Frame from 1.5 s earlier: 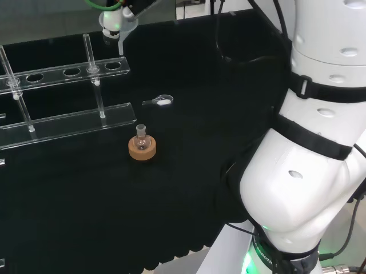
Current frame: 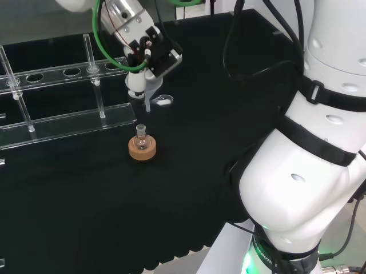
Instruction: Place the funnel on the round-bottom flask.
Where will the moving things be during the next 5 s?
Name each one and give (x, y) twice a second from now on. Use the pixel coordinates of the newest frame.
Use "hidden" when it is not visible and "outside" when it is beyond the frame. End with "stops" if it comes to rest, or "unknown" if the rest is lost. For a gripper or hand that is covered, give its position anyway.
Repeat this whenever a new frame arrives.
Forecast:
translucent plastic funnel: (146, 87) (142, 94) (139, 100) (139, 101) (138, 103) (138, 107) (138, 110) (138, 113) stops
robot's hand: (143, 86) (139, 98) (135, 100) (135, 101) (135, 103) (135, 106) (134, 110) (134, 113) (135, 114) (139, 116) (136, 113)

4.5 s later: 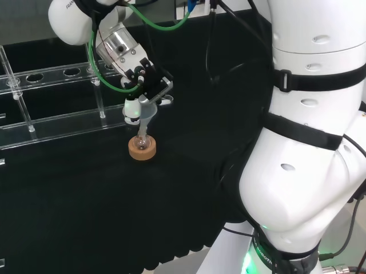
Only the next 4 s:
robot's hand: (139, 116) (136, 113) (134, 116) (136, 116) (135, 116) (135, 116) (127, 112) (122, 101) (130, 85)

